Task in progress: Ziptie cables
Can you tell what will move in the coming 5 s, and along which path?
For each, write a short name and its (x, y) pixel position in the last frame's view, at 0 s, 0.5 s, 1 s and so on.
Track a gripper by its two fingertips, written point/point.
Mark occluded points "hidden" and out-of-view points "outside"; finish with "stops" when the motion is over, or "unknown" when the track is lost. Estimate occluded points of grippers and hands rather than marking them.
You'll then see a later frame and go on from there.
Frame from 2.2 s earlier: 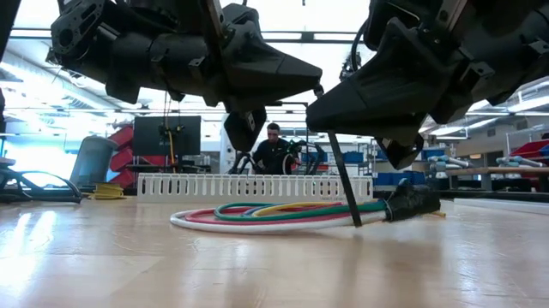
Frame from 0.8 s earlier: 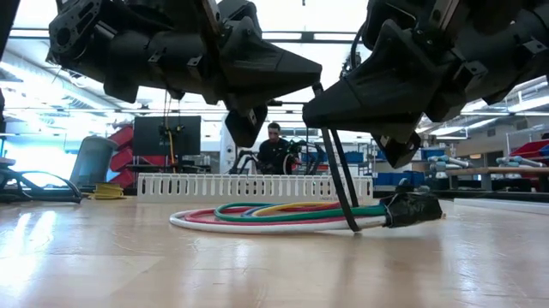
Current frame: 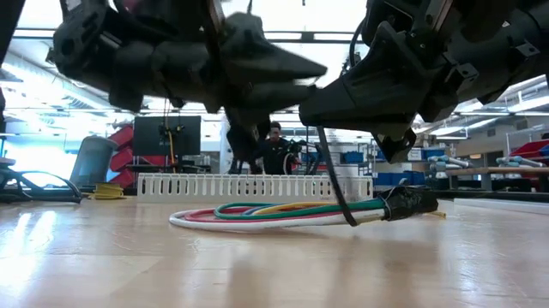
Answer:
black zip tie: (330, 152) (331, 153) (331, 153) (333, 152) (338, 151) (340, 149) (340, 148) (342, 147) (344, 147) (344, 146) (344, 143)
robot's left gripper: (326, 91)/(326, 78) (352, 67)/(350, 51) (349, 69)/(349, 69) (347, 64)/(347, 64) (354, 62)/(354, 61) (347, 68)/(347, 67) (317, 73)/(316, 72) (318, 87)/(318, 87) (318, 83)/(318, 82) (317, 68)/(317, 67) (318, 87)/(318, 86)
robot's right gripper: (300, 115)/(300, 115) (308, 117)/(308, 117) (305, 115)/(305, 115) (310, 113)/(310, 113) (318, 106)/(318, 106) (320, 105)/(320, 105) (312, 106)/(312, 106) (316, 104)/(316, 104) (316, 105)/(316, 105) (315, 102)/(315, 102) (318, 99)/(318, 99)

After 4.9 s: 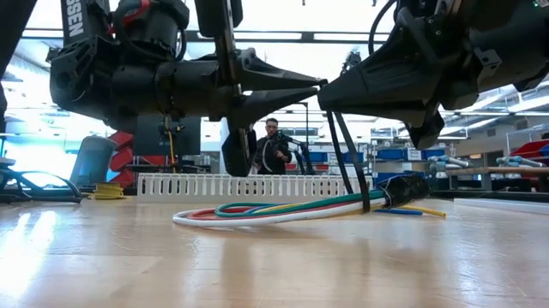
black zip tie: (345, 144) (342, 139) (343, 140) (342, 139) (341, 137) (340, 139) (339, 141) (343, 149) (358, 144) (364, 135) (354, 134)
robot's left gripper: (318, 87)/(318, 87) (316, 62)/(316, 61) (317, 71)/(317, 70) (317, 81)/(317, 80) (330, 71)/(329, 71) (325, 80)/(325, 80) (320, 82)/(320, 82) (320, 83)/(320, 83) (318, 70)/(318, 70) (284, 79)/(284, 79) (297, 105)/(297, 105)
robot's right gripper: (318, 99)/(318, 99) (316, 101)/(316, 101) (316, 98)/(316, 98) (315, 96)/(315, 96) (314, 95)/(314, 95) (314, 95)/(314, 95) (314, 94)/(314, 95) (317, 92)/(318, 96) (325, 110)/(325, 110) (357, 71)/(357, 71) (318, 98)/(318, 98)

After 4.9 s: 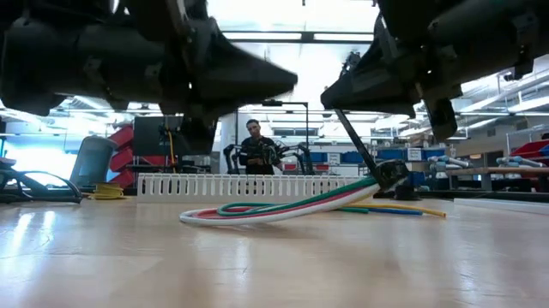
multicolored cable bundle: (308, 203) (308, 202) (308, 201) (308, 201) (308, 207) (304, 214) (297, 214) (292, 205) (288, 208) stops
black zip tie: (354, 134) (354, 132) (354, 130) (354, 132) (346, 151) (322, 177) (296, 178) (280, 154) (277, 152) (279, 157) (279, 157)
robot's left gripper: (295, 87)/(295, 87) (308, 101)/(311, 89) (351, 112)/(360, 89) (362, 103)/(366, 96) (357, 128)/(357, 128) (318, 169)/(318, 169) (276, 174)/(276, 174) (287, 104)/(287, 104) (297, 134)/(297, 134) (302, 129)/(302, 129) (303, 130)/(303, 130)
robot's right gripper: (322, 98)/(322, 98) (316, 95)/(316, 95) (307, 79)/(307, 79) (319, 84)/(319, 84) (325, 74)/(326, 79) (364, 125)/(367, 130) (347, 123)/(350, 127) (283, 67)/(287, 73) (271, 85)/(273, 91) (264, 96)/(267, 101) (268, 67)/(271, 73)

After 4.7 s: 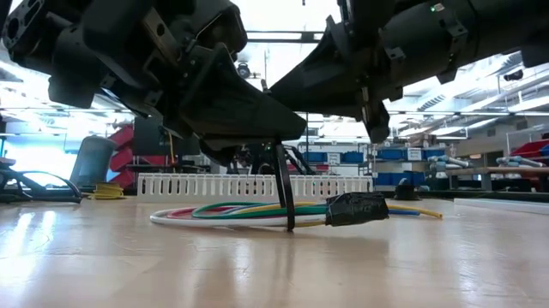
robot's left gripper: (302, 130)/(302, 130) (304, 127)/(304, 127) (305, 121)/(305, 121) (303, 118)/(303, 118) (297, 114)/(297, 114) (305, 104)/(305, 104) (304, 103)/(304, 103) (299, 104)/(299, 104) (299, 92)/(298, 86) (283, 127)/(278, 110) (275, 91)/(268, 68)
robot's right gripper: (270, 95)/(273, 100) (267, 80)/(269, 85) (261, 90)/(262, 93) (262, 86)/(264, 90) (260, 82)/(267, 96) (253, 65)/(259, 82) (254, 68)/(256, 77) (256, 76)/(256, 76) (256, 77)/(256, 77) (258, 78)/(258, 78) (260, 84)/(260, 84)

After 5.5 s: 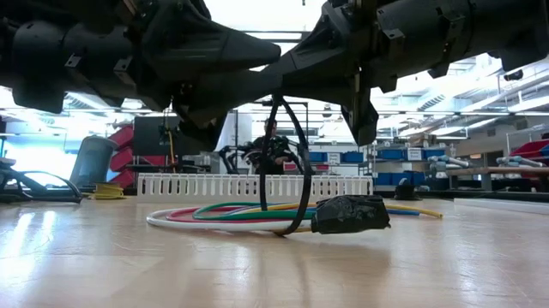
black zip tie: (284, 149) (296, 143) (293, 142) (299, 142) (306, 141) (301, 141) stops
robot's left gripper: (283, 82)/(278, 61) (285, 98)/(283, 79) (285, 104)/(286, 88) (275, 164)/(277, 155) (269, 133)/(267, 121) (257, 142)/(254, 130) (254, 141)/(250, 127) (255, 134)/(251, 119) (257, 134)/(254, 120) (277, 123)/(276, 109) (277, 124)/(277, 110)
robot's right gripper: (257, 81)/(257, 81) (255, 70)/(255, 70) (254, 67)/(254, 67) (250, 47)/(250, 47) (254, 65)/(254, 65) (282, 71)/(282, 71) (346, 75)/(346, 76) (299, 47)/(303, 65) (290, 34)/(294, 58) (283, 43)/(285, 61) (280, 57)/(280, 57)

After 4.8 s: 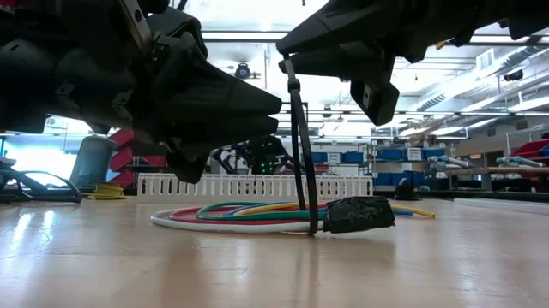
black zip tie: (300, 144) (300, 145) (299, 142) (296, 148) (297, 151) (296, 151) (301, 152) (306, 153) stops
robot's left gripper: (277, 123)/(277, 110) (279, 100)/(276, 84) (312, 84)/(313, 68) (310, 96)/(310, 96) (308, 94)/(308, 94) (307, 93)/(307, 93) (314, 100)/(314, 100) (319, 91)/(319, 91) (320, 94)/(320, 94) stops
robot's right gripper: (279, 51)/(281, 62) (284, 66)/(284, 66) (280, 54)/(280, 54) (273, 40)/(273, 40) (279, 54)/(279, 54) (292, 52)/(293, 60) (289, 54)/(291, 68) (290, 83)/(293, 93) (283, 82)/(284, 85) (281, 75)/(281, 75) (292, 90)/(292, 90)

